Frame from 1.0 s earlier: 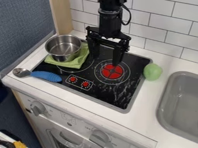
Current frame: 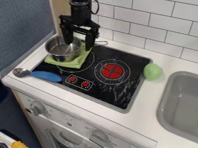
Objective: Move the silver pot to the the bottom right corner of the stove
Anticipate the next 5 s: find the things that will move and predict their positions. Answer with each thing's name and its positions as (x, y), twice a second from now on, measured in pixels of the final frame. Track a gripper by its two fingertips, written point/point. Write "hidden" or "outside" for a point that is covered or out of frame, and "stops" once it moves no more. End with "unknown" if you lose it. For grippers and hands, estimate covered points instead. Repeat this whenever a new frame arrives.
silver pot: (64, 48) (64, 48) (64, 48) (62, 48) (58, 47) (57, 46) (58, 40) (79, 62) (92, 78) (96, 85) (97, 87)
black robot gripper: (69, 44)/(88, 50) (64, 45)/(82, 52) (63, 49)/(80, 56) (65, 51)/(76, 56) (67, 51)/(71, 53) (66, 50)/(70, 52) (68, 44)/(71, 45) (90, 66)/(94, 68) (103, 86)/(107, 88) (104, 94)/(110, 98) (100, 96)/(114, 105)

